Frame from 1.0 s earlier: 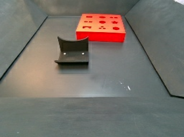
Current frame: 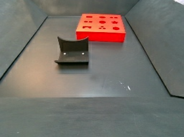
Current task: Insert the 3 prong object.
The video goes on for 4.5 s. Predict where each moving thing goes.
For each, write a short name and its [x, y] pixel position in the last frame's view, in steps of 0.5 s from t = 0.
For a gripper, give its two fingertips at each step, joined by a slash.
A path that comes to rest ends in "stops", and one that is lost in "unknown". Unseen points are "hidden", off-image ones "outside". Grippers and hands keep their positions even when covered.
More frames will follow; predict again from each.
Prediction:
brown three-prong peg: hidden hidden [103, 7] [103, 9] [103, 12] [103, 15] [102, 18] [102, 21] [102, 23] [103, 25]
robot gripper: outside outside [99, 4]/[108, 3] [98, 7]/[107, 5] [98, 10]/[107, 8] [98, 13]/[106, 11] [97, 16]/[106, 14] [97, 20]/[105, 18] [97, 22]/[106, 20] [98, 24]/[106, 22]

